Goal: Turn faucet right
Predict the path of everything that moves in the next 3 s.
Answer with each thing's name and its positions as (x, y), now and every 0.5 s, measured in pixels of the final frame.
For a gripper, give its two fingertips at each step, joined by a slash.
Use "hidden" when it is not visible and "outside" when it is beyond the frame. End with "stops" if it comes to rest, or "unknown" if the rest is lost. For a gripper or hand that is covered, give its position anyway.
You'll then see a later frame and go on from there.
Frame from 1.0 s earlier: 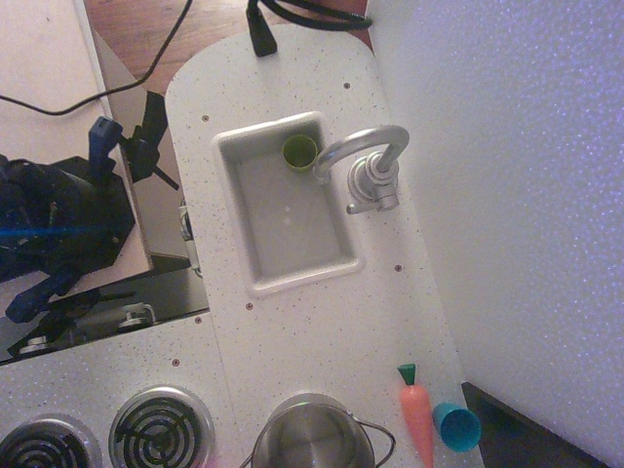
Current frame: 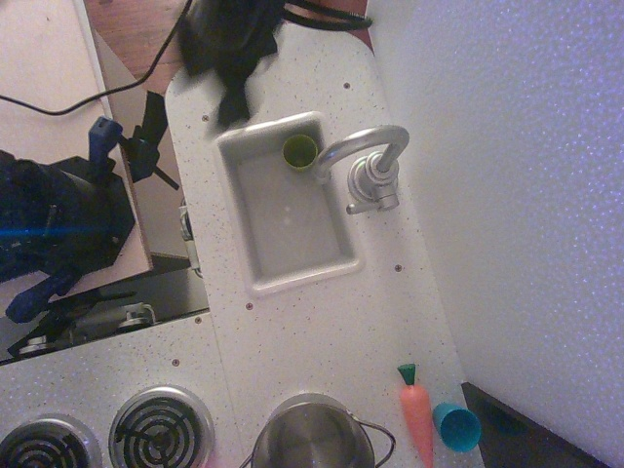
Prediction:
black robot gripper: (220, 129)/(240, 123) (223, 170)/(246, 166) (261, 179)/(284, 176) (266, 177)/(290, 176) (265, 207)/(292, 214) (259, 237)/(285, 243) (261, 258)/(290, 267)

